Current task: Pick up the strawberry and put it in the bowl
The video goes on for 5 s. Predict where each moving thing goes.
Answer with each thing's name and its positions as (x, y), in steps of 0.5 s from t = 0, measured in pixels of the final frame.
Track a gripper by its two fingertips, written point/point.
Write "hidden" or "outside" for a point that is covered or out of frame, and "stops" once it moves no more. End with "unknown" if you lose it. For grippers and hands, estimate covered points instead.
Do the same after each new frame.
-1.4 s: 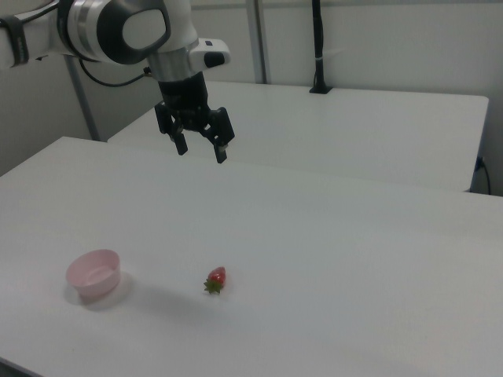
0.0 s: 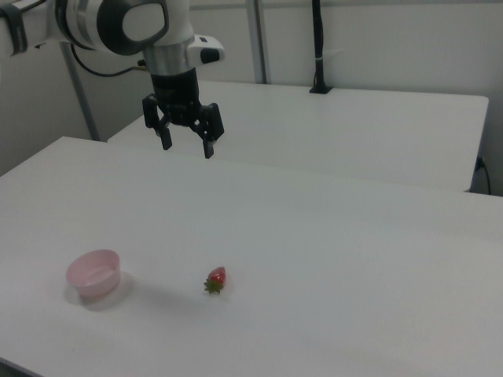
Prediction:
red strawberry: (215, 280) (215, 280) (215, 280) (215, 280) (216, 279) (218, 276) (219, 274) (199, 267) (144, 252) (92, 239) (92, 267)
gripper: (209, 156)/(171, 149) (209, 169)/(172, 162) (223, 171)/(186, 164) (214, 199)/(177, 196) (233, 252)/(196, 255) (233, 277)/(205, 281) (228, 280)/(211, 282) (238, 252)/(222, 254) (170, 216)/(153, 218) (105, 240)/(88, 243) (98, 257)/(73, 261)

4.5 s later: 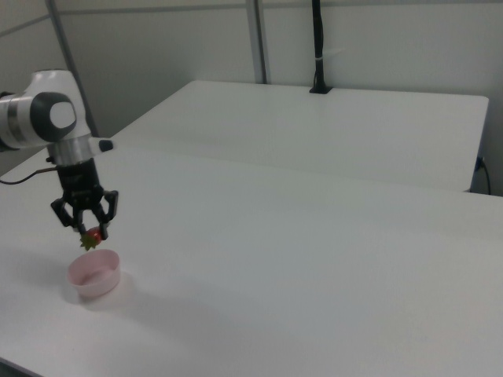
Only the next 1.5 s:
red strawberry: (92, 238) (92, 266) (90, 275) (88, 277)
gripper: (107, 239)/(89, 241) (98, 258)/(73, 261) (112, 230)/(79, 233) (173, 164)/(142, 160)

